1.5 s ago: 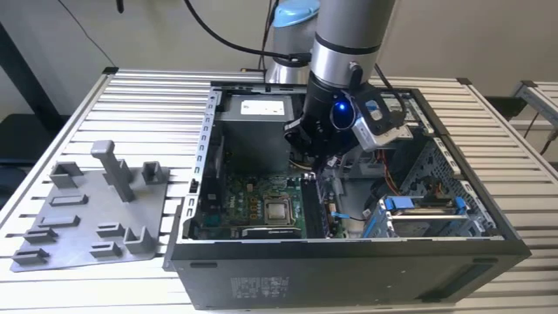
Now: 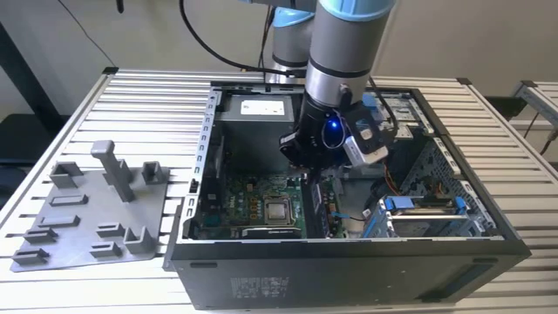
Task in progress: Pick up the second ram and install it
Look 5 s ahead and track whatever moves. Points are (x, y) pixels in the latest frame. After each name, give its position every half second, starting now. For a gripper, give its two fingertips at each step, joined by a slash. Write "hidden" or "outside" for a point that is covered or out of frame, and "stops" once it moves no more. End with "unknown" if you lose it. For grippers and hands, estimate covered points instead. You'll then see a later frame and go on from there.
RAM stick: (316, 200) (314, 203) (313, 206) (312, 209) (311, 210) stops
gripper: (315, 178)/(313, 178) (313, 182)/(311, 182) (312, 186)/(309, 186) (312, 194)/(309, 194) (312, 198)/(310, 198) stops

